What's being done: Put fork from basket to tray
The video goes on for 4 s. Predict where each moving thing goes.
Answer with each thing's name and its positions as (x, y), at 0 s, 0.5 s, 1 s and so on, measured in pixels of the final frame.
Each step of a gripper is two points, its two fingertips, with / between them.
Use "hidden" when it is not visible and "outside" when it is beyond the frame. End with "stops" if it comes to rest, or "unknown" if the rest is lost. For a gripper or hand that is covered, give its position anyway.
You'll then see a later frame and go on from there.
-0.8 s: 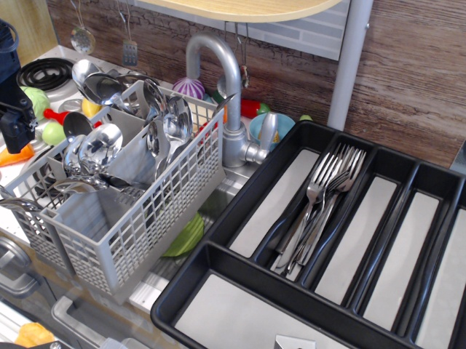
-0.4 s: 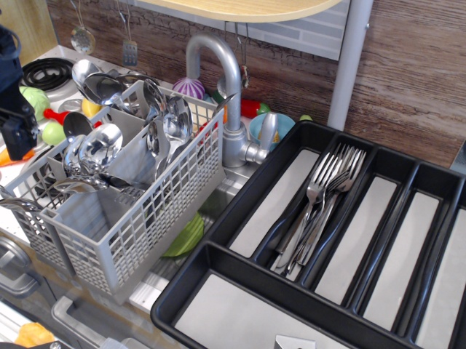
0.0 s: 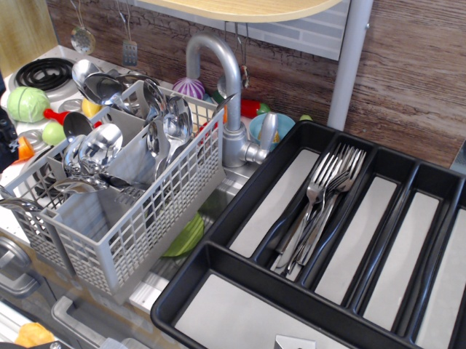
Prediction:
silver fork: (23, 212) (23, 212) (23, 212) (37, 186) (59, 144) (82, 102) (158, 111) (226, 142) (268, 174)
robot gripper: (0, 157)/(2, 169) outside outside outside outside (17, 10)/(60, 25) (95, 46)/(141, 56) (182, 95)/(228, 101) (243, 142)/(285, 150)

